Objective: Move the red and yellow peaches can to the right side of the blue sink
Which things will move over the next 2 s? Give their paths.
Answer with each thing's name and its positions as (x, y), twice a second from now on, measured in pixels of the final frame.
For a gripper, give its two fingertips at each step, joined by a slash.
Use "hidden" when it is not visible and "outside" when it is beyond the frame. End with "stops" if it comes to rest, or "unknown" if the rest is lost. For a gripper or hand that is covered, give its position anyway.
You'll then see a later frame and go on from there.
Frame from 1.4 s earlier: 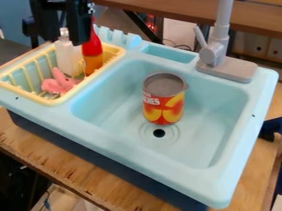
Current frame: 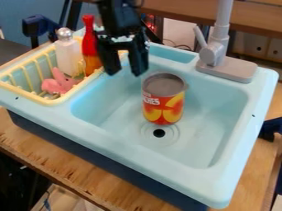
red and yellow peaches can: (163, 99) (163, 99) (169, 101) (187, 110) (208, 118)
black robot gripper: (113, 73)/(140, 74) (124, 82)/(151, 84) (135, 90)/(161, 91) (159, 107)/(186, 104) (180, 115)/(209, 113)

